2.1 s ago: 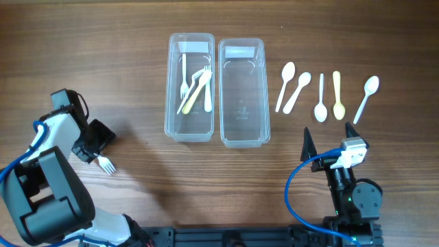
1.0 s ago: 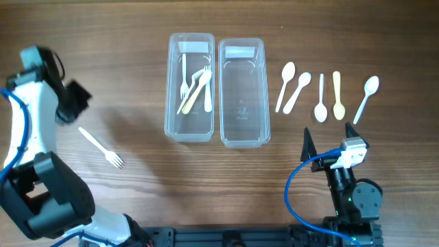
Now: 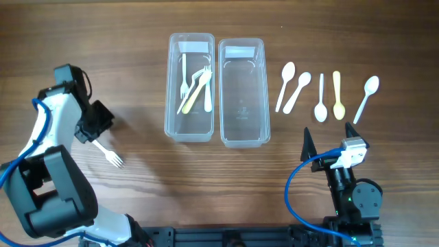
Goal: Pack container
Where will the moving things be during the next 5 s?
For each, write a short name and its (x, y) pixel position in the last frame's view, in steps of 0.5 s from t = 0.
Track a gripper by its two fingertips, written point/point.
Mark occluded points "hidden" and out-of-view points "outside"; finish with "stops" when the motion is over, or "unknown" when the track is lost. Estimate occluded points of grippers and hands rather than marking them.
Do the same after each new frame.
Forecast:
white plastic fork: (103, 149) (103, 149) (102, 148) (103, 146) (93, 116) (108, 87) (167, 72) (200, 99) stops
robot's left gripper: (99, 134)/(106, 128) (99, 137)/(107, 131) (98, 148)/(106, 142) (103, 150)/(109, 145) (105, 146)/(105, 146) (114, 74)/(115, 73) (170, 78)/(171, 78) (177, 75)/(197, 74) (95, 66)/(125, 52) (76, 71)/(106, 54) (76, 71)/(106, 54)

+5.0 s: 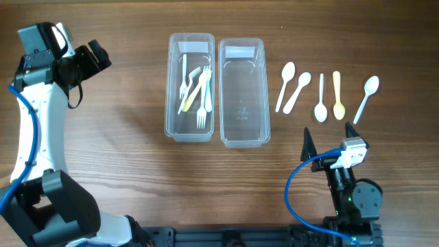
thin white plastic spoon: (320, 100) (320, 100) (320, 100) (320, 100) (320, 100) (321, 100) (322, 101) (295, 58) (245, 78) (246, 91) (246, 91)
robot's right gripper: (307, 129)/(344, 124) (316, 125)/(353, 123) (342, 55)/(387, 58) (308, 61)/(342, 63) (317, 79)/(341, 80) (311, 102)/(330, 103) (322, 99)/(322, 99) (272, 49)/(272, 49) (234, 74)/(254, 71) (331, 36)/(360, 40) (348, 74)/(374, 78)

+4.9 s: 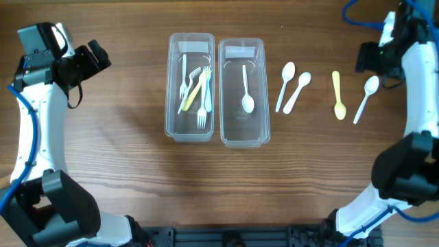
thin white plastic spoon: (246, 91) (246, 91) (246, 91) (246, 91) (246, 91) (246, 91) (246, 91) (247, 88) (247, 84) stops
yellow plastic spoon: (338, 97) (338, 97) (338, 97) (338, 97) (342, 90) (334, 62) (236, 73) (232, 85) (229, 96) (227, 101) (227, 101)
robot's right gripper: (357, 67)/(384, 71) (326, 110)/(353, 114) (326, 106)/(352, 109) (328, 101)/(353, 101) (340, 103)/(341, 103) (335, 45)/(336, 45) (236, 78)/(238, 77) (302, 45)/(333, 47) (379, 93)/(403, 106) (360, 104)/(379, 114) (358, 103)/(375, 110)

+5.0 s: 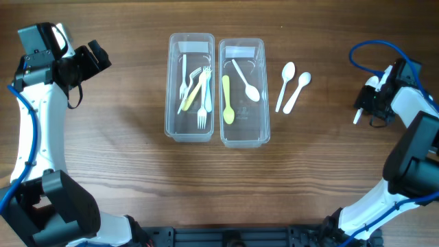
bluish-white plastic spoon: (367, 97) (357, 97) (315, 48) (237, 83) (237, 89) (236, 94) stops
wide-handled white plastic spoon: (297, 93) (297, 93) (297, 93) (297, 93) (297, 93) (297, 93) (297, 93) (297, 93) (295, 91) (282, 80) (269, 69)
robot's right gripper: (358, 103)/(375, 110) (353, 102)/(354, 102) (299, 44)/(300, 44) (233, 79)/(245, 76) (278, 40)/(315, 46) (302, 75)/(325, 93) (295, 88)/(313, 103) (295, 88)/(310, 101) (295, 94)/(304, 101) (309, 97)/(310, 98) (276, 67)/(278, 68)

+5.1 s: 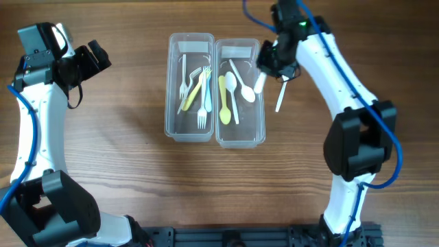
bluish-white plastic spoon: (233, 95) (228, 95) (228, 95) (228, 94) (228, 86) stops
wide-handled white plastic spoon: (267, 67) (259, 69) (247, 66) (242, 74) (235, 112) stops
robot's right gripper: (264, 70)/(266, 71) (256, 72)/(258, 73) (247, 67)/(249, 67) (235, 68)/(249, 68) (284, 56)/(302, 62) (291, 65)/(305, 70) (285, 80)/(299, 84) (292, 86)/(293, 86) (290, 88)/(296, 90) stops

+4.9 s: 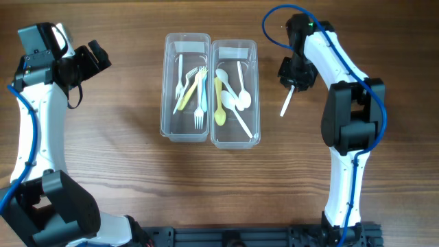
white plastic spoon: (292, 90) (291, 89) (280, 82) (244, 61) (240, 75) (242, 81) stops
robot's right gripper: (288, 86)/(298, 90) (288, 88)/(295, 90) (298, 61)/(299, 61) (243, 55)/(244, 55) (231, 46)/(260, 48) outside/(390, 1) outside (372, 61)/(420, 73) (325, 123)/(363, 124) (318, 128)/(356, 127) (318, 128)/(357, 127)

